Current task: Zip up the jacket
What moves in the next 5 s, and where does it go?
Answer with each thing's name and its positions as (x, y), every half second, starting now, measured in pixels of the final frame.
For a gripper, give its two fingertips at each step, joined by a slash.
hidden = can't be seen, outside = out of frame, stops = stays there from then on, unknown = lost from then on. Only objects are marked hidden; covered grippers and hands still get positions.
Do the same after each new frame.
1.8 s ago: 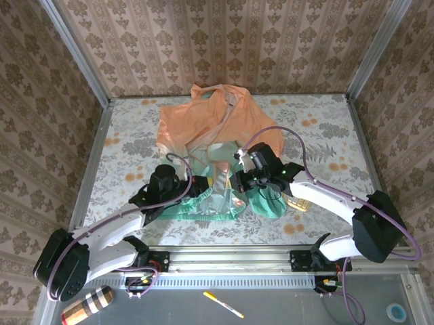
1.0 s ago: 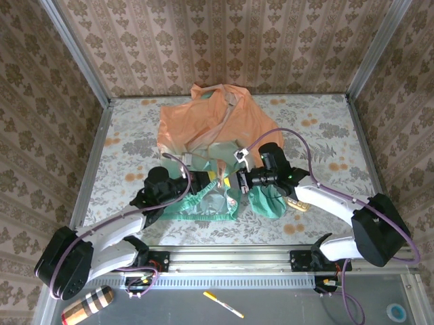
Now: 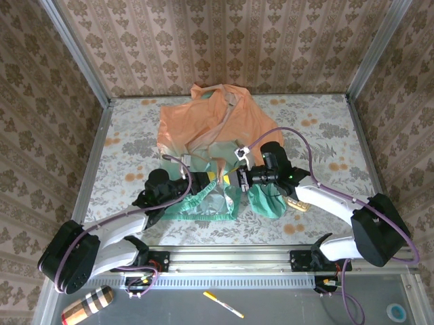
robot's left gripper: (213, 174)/(213, 174) (213, 172)/(213, 172) (213, 172)/(213, 172) (215, 172)/(216, 172) (216, 173)/(216, 173) (217, 176)/(217, 176) (215, 181)/(218, 182) (212, 180)/(217, 180) (219, 179)/(219, 179) (217, 184)/(217, 184) (214, 186)/(215, 186)
robot's right gripper: (225, 177)/(225, 177) (224, 175)/(224, 175) (225, 174)/(225, 174) (226, 172)/(226, 172) (227, 171)/(227, 171) (228, 171)/(228, 171) (228, 173)/(228, 173) (228, 174)/(228, 174) (227, 175)/(227, 175) (226, 178)/(228, 179) (224, 188)/(229, 184)

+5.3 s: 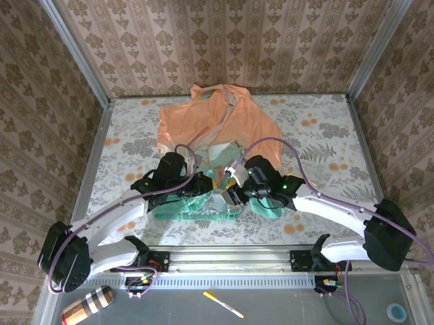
robot's left gripper: (215, 186)/(215, 186) (215, 186)/(215, 186) (215, 187)/(215, 187) (215, 187)/(215, 187) (216, 190)/(216, 190) (216, 190)/(216, 190) (216, 191)/(216, 191) (215, 193)/(215, 193) (213, 192)/(213, 192) (210, 196)/(210, 196) (207, 201)/(207, 201)
robot's right gripper: (222, 194)/(227, 188) (215, 194)/(219, 187) (220, 192)/(220, 192) (217, 196)/(221, 189) (223, 193)/(223, 193) (221, 194)/(222, 192) (221, 193)/(221, 193) (220, 192)/(220, 192) (220, 189)/(220, 189) (220, 185)/(220, 185) (220, 172)/(220, 172)

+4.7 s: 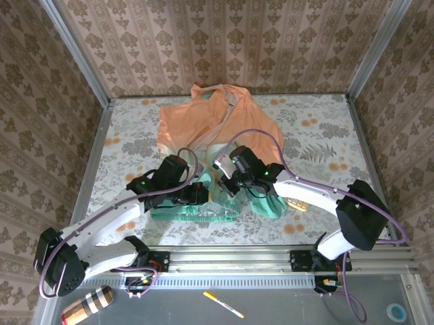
orange and teal jacket: (218, 154) (218, 154) (218, 155) (217, 156) (217, 157) (217, 158) (216, 158) (216, 159) (216, 160) stops
robot's left gripper: (209, 198)/(209, 198) (206, 204)/(206, 204) (202, 210)/(202, 210) (199, 215)/(199, 215) (197, 216)/(198, 216) (196, 218)/(196, 218) (196, 218)/(196, 218) (194, 220)/(194, 220) (188, 224)/(189, 224) (183, 228)/(183, 228) (178, 229)/(178, 229)
robot's right gripper: (220, 181)/(220, 181) (221, 168)/(221, 168) (222, 158)/(222, 158) (222, 150)/(222, 150) (222, 136)/(222, 136) (228, 122)/(228, 122) (239, 115)/(239, 115) (246, 105)/(246, 105) (250, 96)/(250, 96) (257, 84)/(257, 84) (259, 83)/(259, 83)

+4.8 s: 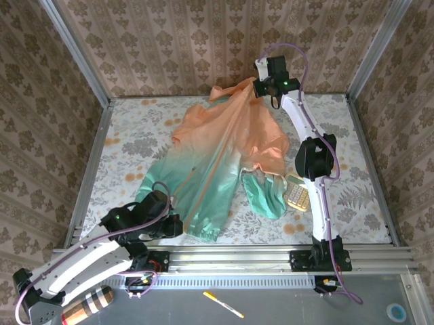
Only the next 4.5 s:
robot's left gripper: (181, 230)/(181, 230) (176, 229)/(176, 229) (172, 222)/(175, 221) (149, 187)/(167, 184) (122, 156)/(148, 154) (121, 160)/(146, 158) (128, 157)/(152, 156) (132, 155)/(155, 155) stops
robot's right gripper: (259, 83)/(259, 83) (259, 85)/(259, 85) (263, 86)/(270, 83) (268, 110)/(278, 107) (278, 126)/(299, 122) (287, 151)/(312, 149) stops

